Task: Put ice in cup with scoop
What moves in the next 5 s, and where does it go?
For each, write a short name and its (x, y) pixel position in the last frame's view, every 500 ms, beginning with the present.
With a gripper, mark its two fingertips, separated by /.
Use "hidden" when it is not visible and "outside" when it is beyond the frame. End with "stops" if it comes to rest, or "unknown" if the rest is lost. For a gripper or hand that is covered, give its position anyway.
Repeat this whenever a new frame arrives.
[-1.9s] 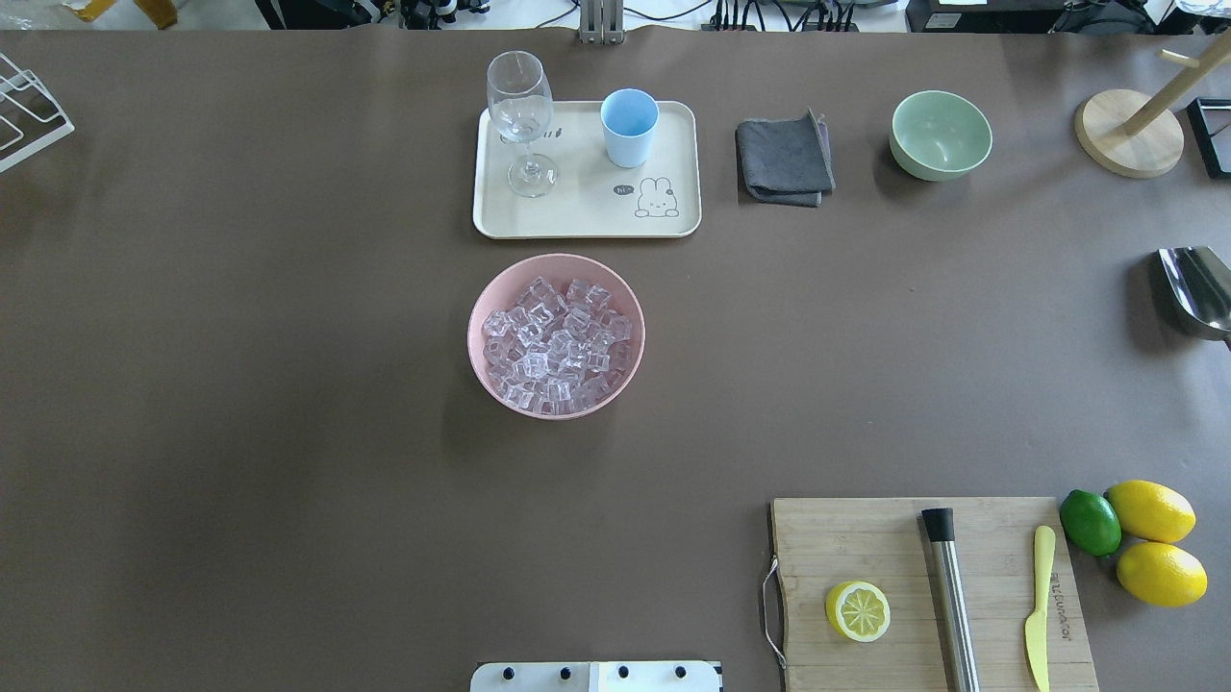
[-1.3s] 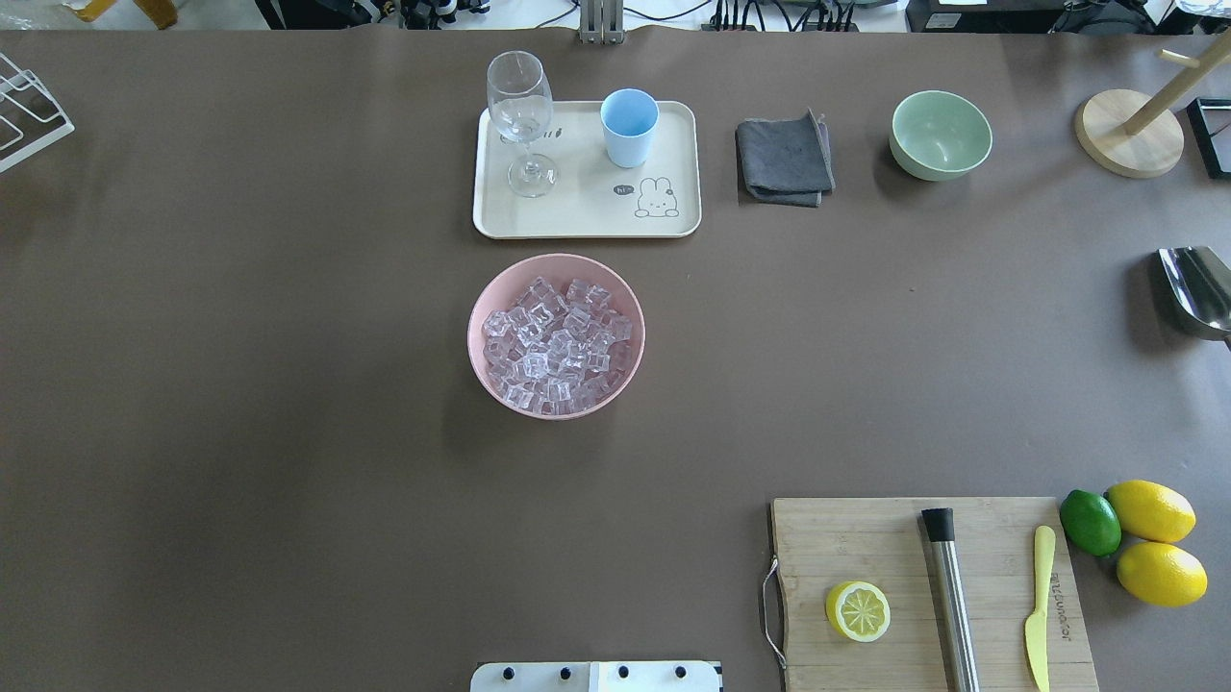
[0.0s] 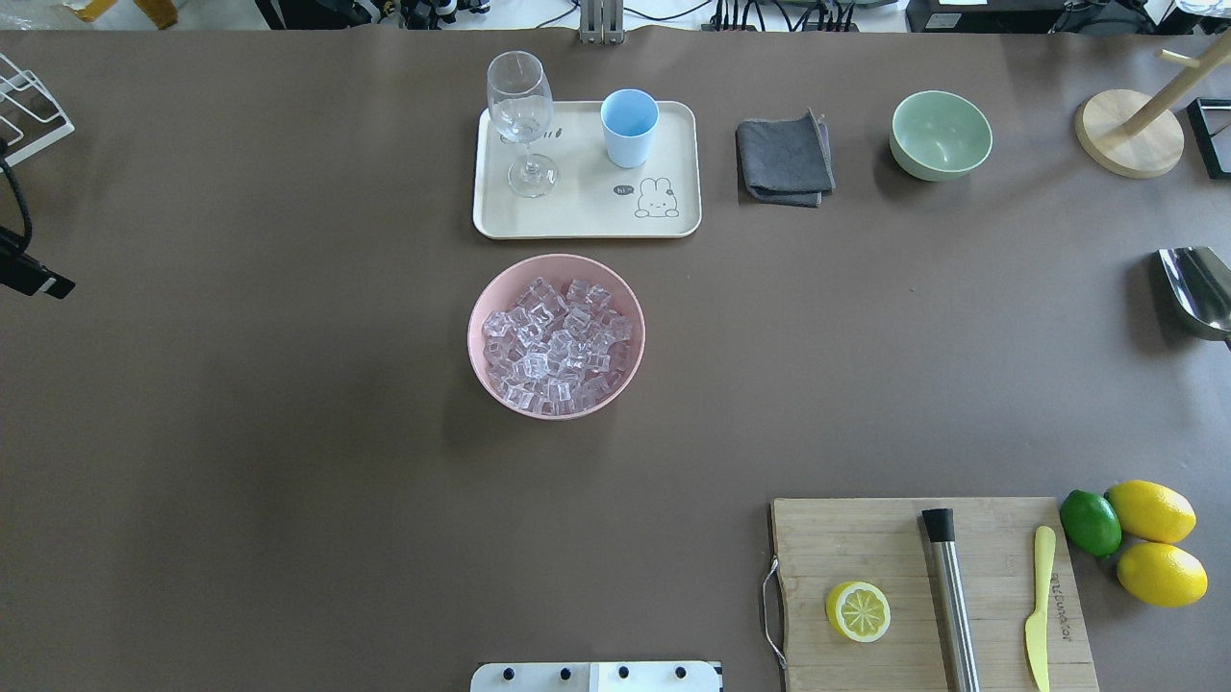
metal scoop: (1208, 308) (1208, 308) (1208, 308) (1208, 308) (1208, 308) (1210, 308) (1210, 301) (1199, 291) (1188, 266) (1164, 234) (1070, 229)
robot's left gripper: (25, 249)/(65, 289) (164, 274)/(186, 326) (272, 296)/(285, 354) (349, 312)/(357, 378) (424, 339)/(429, 408) (431, 336)/(425, 407) (438, 325)/(433, 394) (447, 320)/(447, 387) (453, 330)/(454, 397) (463, 333)/(464, 400) (464, 333)/(467, 399)
robot's right gripper: outside outside (1226, 376)/outside (1218, 388)/outside (1222, 394)/outside (1229, 395)/outside outside (1224, 390)/outside outside outside (1181, 268)/(1189, 251)

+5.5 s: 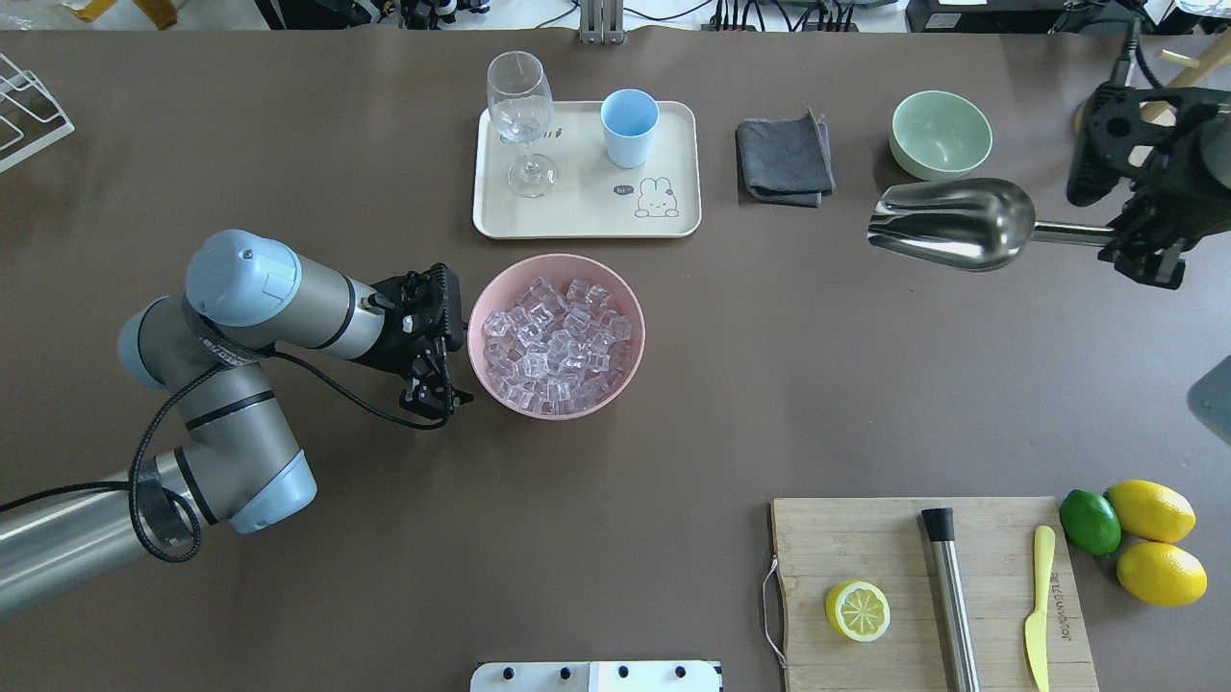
metal scoop: (981, 225) (897, 243) (818, 250) (758, 248) (731, 259) (695, 272) (674, 285) (654, 299) (639, 310) (624, 315) (612, 315)
robot's right gripper: (1108, 260)/(1111, 239) (1025, 268)/(1026, 246) (932, 267)/(933, 246) (868, 254)/(869, 233) (840, 260)/(840, 239) (802, 256)/(801, 236) (768, 261)/(767, 241) (755, 276)/(753, 257) (739, 295)/(737, 275) (724, 300)/(723, 281) (706, 297)/(705, 278)

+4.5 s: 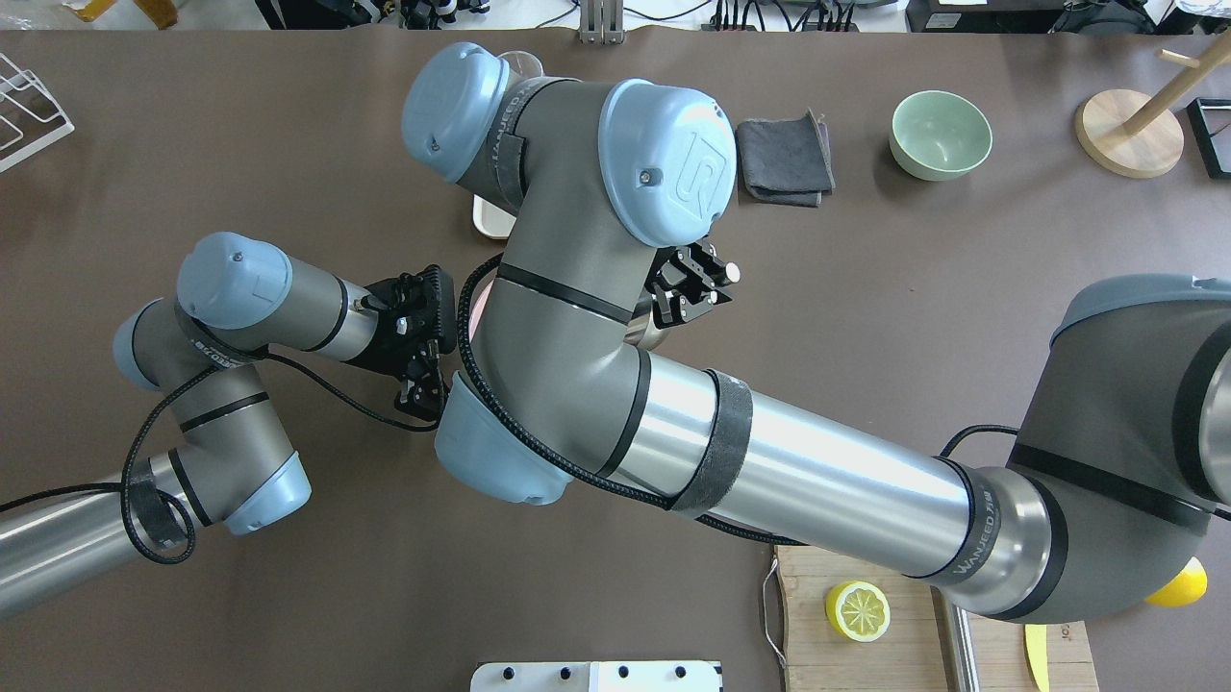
metal scoop: (623, 315) (611, 315) (606, 318) (605, 323) (612, 329) (610, 332) (611, 333) (604, 336) (594, 340) (584, 346) (579, 354)
pink bowl of ice: (552, 336) (547, 335) (546, 332) (548, 329) (546, 331) (546, 331) (548, 331) (544, 332) (537, 338) (530, 346) (528, 354)
clear ice cubes: hidden hidden hidden (541, 338) (539, 338) (537, 338) (535, 337) (529, 338) (520, 342) (513, 347) (511, 354)
robot's right gripper: (722, 300)/(721, 281) (705, 297)/(704, 278) (696, 298)/(696, 279) (700, 309)/(700, 291) (695, 322)/(695, 303) (690, 326)/(690, 308) (694, 330)/(695, 312) (682, 339)/(683, 322) (673, 348)/(674, 330) (674, 361)/(675, 343) (679, 369)/(679, 351)

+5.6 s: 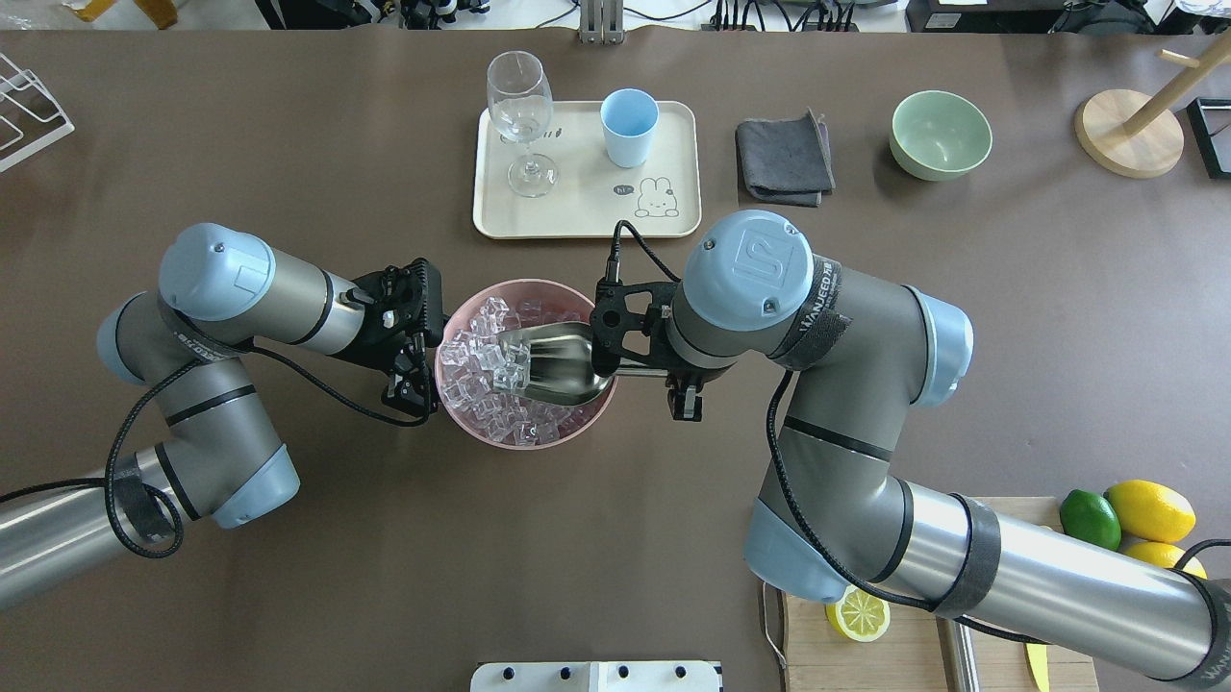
metal scoop: (573, 363) (570, 364) (570, 351) (587, 320) (618, 270) (671, 214) (718, 167) (713, 146) (702, 144) (694, 138) (687, 132)
clear ice cubes: (508, 361) (510, 362) (515, 349) (533, 316) (565, 261) (619, 201) (673, 146) (673, 123) (664, 129) (655, 127) (647, 125)
robot's right gripper: (672, 385)/(672, 367) (667, 392)/(668, 374) (673, 376)/(675, 359) (683, 358)/(685, 341) (707, 318)/(711, 302) (760, 268)/(768, 254) (788, 241)/(799, 229) (772, 216)/(784, 206) (766, 210)/(777, 199) (759, 188)/(770, 176) (755, 175)/(767, 163)

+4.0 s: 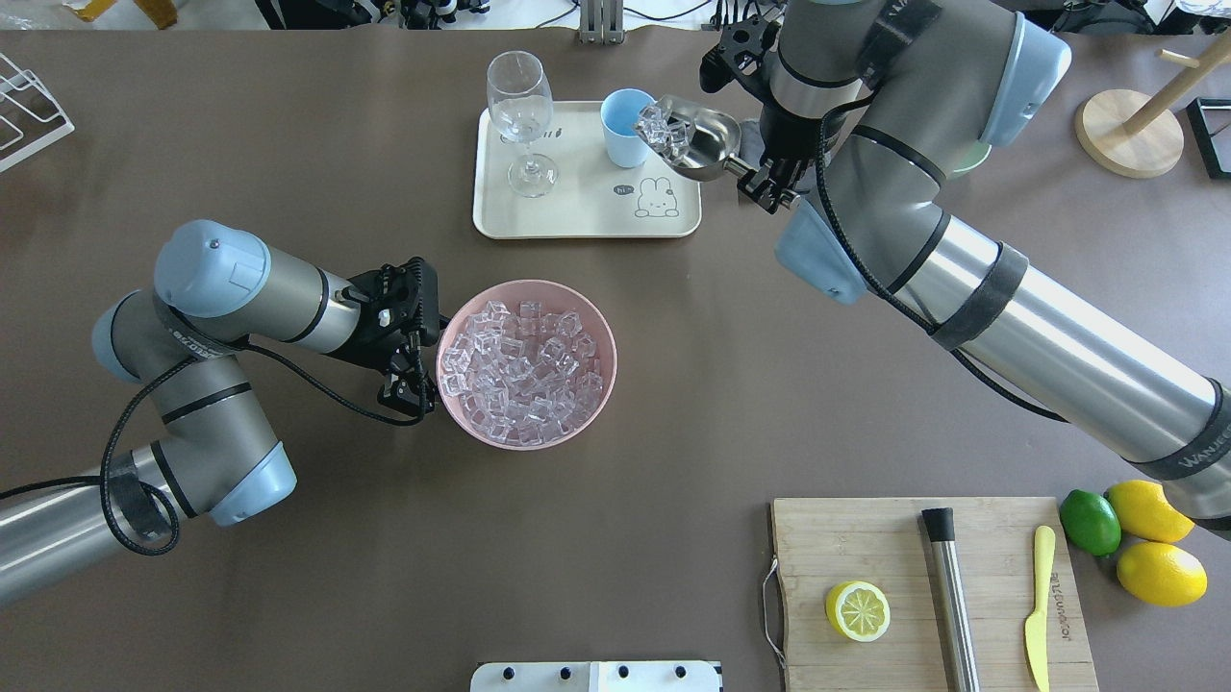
metal scoop: (702, 144) (694, 138) (686, 132) (681, 127) (721, 133) (760, 138) (869, 165) (1023, 237) (1091, 271) (1135, 294) (1149, 306)
clear ice cubes: (664, 129) (655, 127) (647, 125) (638, 123) (634, 127) stops
robot's left gripper: (447, 331)/(449, 397) (448, 331)/(449, 397) (447, 332)/(449, 398) (447, 332)/(449, 398) (447, 332)/(449, 398) (448, 332)/(450, 398) (440, 331)/(441, 397) (397, 327)/(395, 393) (341, 303)/(345, 366) (213, 256)/(234, 311) (26, 257)/(63, 292)
robot's right gripper: (766, 210)/(777, 199) (759, 187)/(770, 176) (755, 175)/(767, 163) (763, 175)/(774, 163) (766, 170)/(776, 157) (793, 183)/(804, 171) (928, 241)/(943, 233) (1060, 328)/(1079, 325) (1134, 368)/(1152, 368) (1149, 378)/(1167, 378) (1162, 388)/(1179, 389)

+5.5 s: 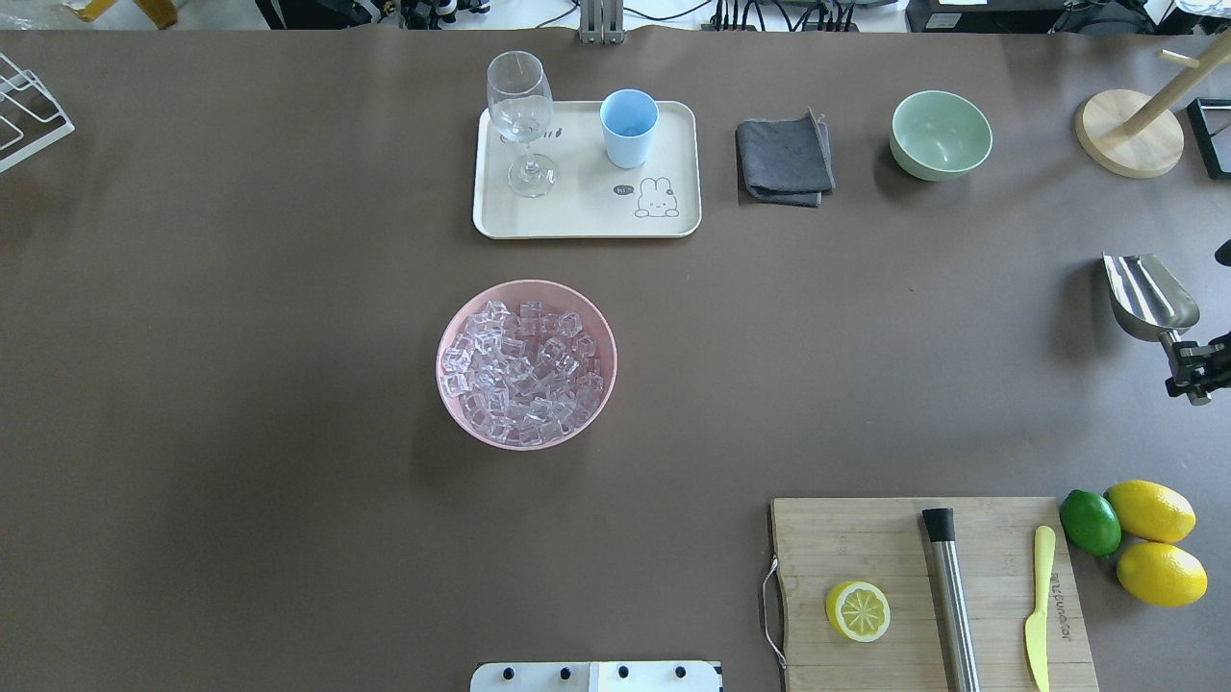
robot's right gripper: (1167, 393)/(1184, 394) (1168, 396)/(1186, 396) (1167, 396)/(1184, 396) (1152, 394)/(1183, 394) (1157, 375)/(1229, 379) outside outside outside stops

